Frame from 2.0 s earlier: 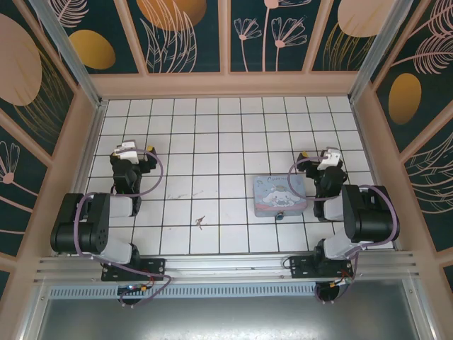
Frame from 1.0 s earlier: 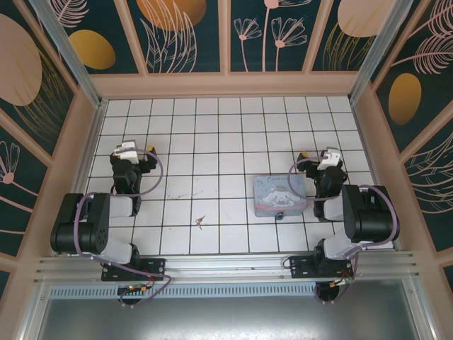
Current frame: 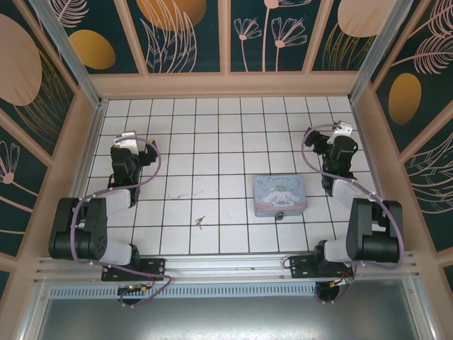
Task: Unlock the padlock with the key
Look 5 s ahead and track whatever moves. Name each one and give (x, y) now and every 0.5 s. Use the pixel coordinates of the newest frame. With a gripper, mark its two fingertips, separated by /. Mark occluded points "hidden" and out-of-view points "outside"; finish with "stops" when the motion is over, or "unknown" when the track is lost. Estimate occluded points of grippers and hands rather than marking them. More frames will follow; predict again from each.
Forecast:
light blue cartoon tin box: (280, 195) (280, 195) (280, 195) (260, 198) (245, 198) (239, 192) (231, 181) (224, 175) stops
small blue padlock: (280, 216) (280, 216) (280, 216) (260, 219) (246, 219) (241, 212) (233, 200) (226, 195) stops
robot's left gripper: (124, 144)/(149, 141) (135, 128)/(155, 122) (173, 150)/(190, 144) (198, 173)/(214, 169) (209, 189)/(223, 184) (215, 185)/(228, 178) (215, 165)/(230, 160) (216, 160)/(231, 155) (208, 139)/(226, 135) (185, 149)/(206, 143) (191, 169)/(210, 164)
robot's right gripper: (313, 128)/(336, 135) (308, 140)/(325, 152) (293, 172)/(309, 184) (273, 185)/(285, 193) (256, 185)/(267, 192) (253, 179)/(262, 186) (246, 167)/(255, 174) (239, 161)/(253, 173) (263, 147)/(280, 164) (241, 176)/(261, 187) (237, 176)/(254, 186)

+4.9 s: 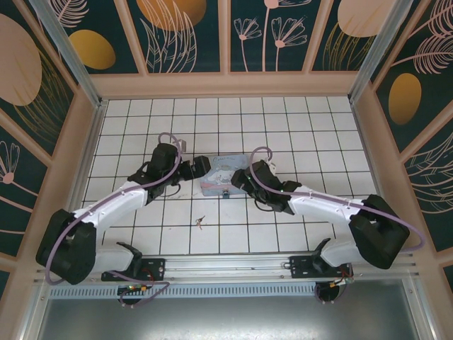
robot's left gripper: (188, 168)/(208, 163) (198, 170)/(215, 165) (202, 165)/(219, 159) (194, 157)/(212, 150) (171, 158)/(189, 146) (155, 158)/(169, 142) (154, 158)/(169, 142) (155, 161)/(169, 145) (156, 161)/(170, 145) (158, 161)/(171, 146) (163, 164)/(177, 151)
robot's right gripper: (237, 178)/(255, 188) (237, 173)/(251, 181) (239, 167)/(249, 175) (237, 160)/(254, 173) (211, 188)/(230, 195) (190, 216)/(207, 219) (194, 219)/(208, 222) (194, 218)/(206, 221) (197, 220)/(205, 221) (203, 221)/(203, 221) (204, 220)/(204, 220)

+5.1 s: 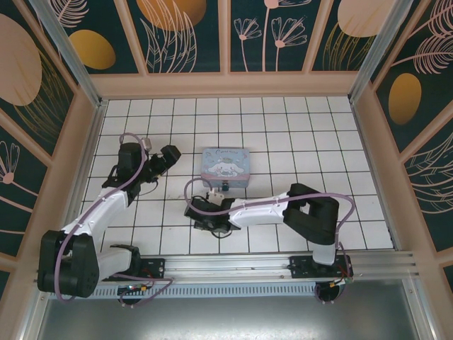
small keys on a ring: hidden hidden hidden hidden hidden hidden hidden hidden (226, 174) (228, 166) (221, 165)
robot's left gripper: (164, 166)/(178, 153) (171, 169)/(183, 157) (187, 174)/(200, 165) (199, 173)/(210, 164) (217, 168)/(224, 162) (220, 169)/(225, 165) (221, 169)/(225, 166) (220, 170)/(226, 165) (214, 175)/(222, 168) (213, 170)/(216, 159) (214, 165)/(214, 154)
robot's right gripper: (206, 220)/(206, 220) (214, 215)/(214, 215) (225, 209)/(225, 209) (235, 192)/(235, 192) (232, 185)/(233, 185) (226, 181)/(226, 181) (224, 180)/(224, 180) (224, 178)/(224, 178) (227, 175)/(227, 175) (232, 166)/(232, 166) (225, 163)/(225, 164)

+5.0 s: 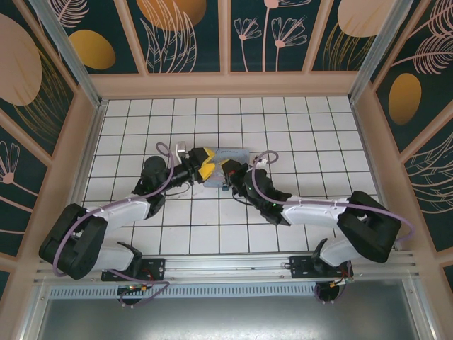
robot's left gripper: (214, 165)/(214, 154) (205, 170)/(209, 159) (199, 176)/(207, 165) (197, 176)/(205, 165) (185, 169)/(193, 156) (183, 169)/(191, 156) (183, 169)/(192, 156) (184, 169)/(192, 156) (184, 169)/(193, 156) (185, 171)/(195, 159) (189, 172)/(197, 159)
robot's right gripper: (223, 162)/(223, 163) (223, 179)/(223, 179) (227, 206)/(228, 206) (215, 204)/(225, 207) (207, 202)/(220, 205) (210, 203)/(220, 205) (210, 202)/(219, 204) (214, 203)/(217, 203) (214, 203)/(214, 203) (214, 202)/(214, 202) (216, 198)/(216, 198)

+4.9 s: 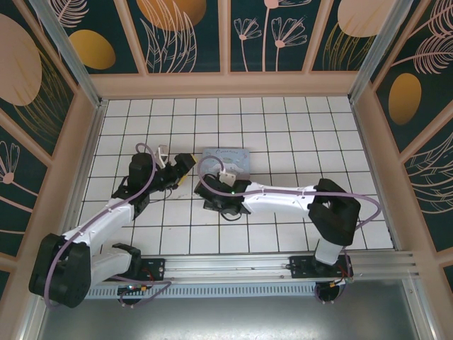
robot's left gripper: (187, 172)/(196, 160) (195, 169)/(200, 156) (205, 165)/(205, 148) (207, 166)/(202, 147) (206, 159)/(199, 142) (205, 159)/(199, 145) (204, 159)/(200, 147) (203, 158)/(201, 150) (203, 157)/(201, 151) stops
robot's right gripper: (216, 200)/(216, 200) (217, 188)/(217, 188) (219, 164)/(219, 164) (207, 148)/(207, 148) (201, 149)/(201, 149) (205, 155)/(206, 155) stops

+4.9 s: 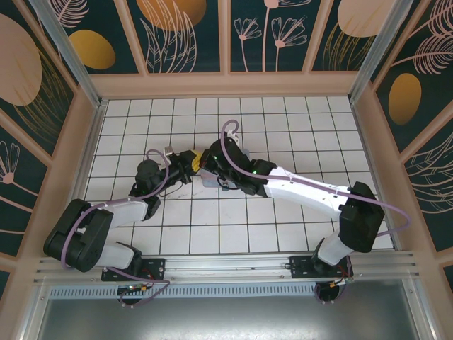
small keys on a ring: hidden hidden (204, 164) (202, 160) (201, 155) (200, 153) (200, 152) (200, 150) hidden hidden (205, 159)
robot's left gripper: (202, 156)/(201, 154) (202, 156)/(202, 155) (201, 154)/(201, 153) (201, 148)/(201, 148) (200, 146)/(201, 146) (200, 145)/(200, 145) (200, 145)/(200, 145) (198, 148)/(201, 144) (199, 154)/(205, 144) (201, 161)/(205, 153) (201, 161)/(205, 153)
robot's right gripper: (205, 156)/(205, 156) (205, 156)/(206, 156) (222, 173)/(228, 176) (227, 162)/(232, 165) (214, 155)/(219, 158) (203, 151)/(207, 153) (200, 151)/(202, 152) (202, 154)/(202, 154) (211, 163)/(211, 163) (204, 169)/(204, 169) (216, 172)/(216, 172)

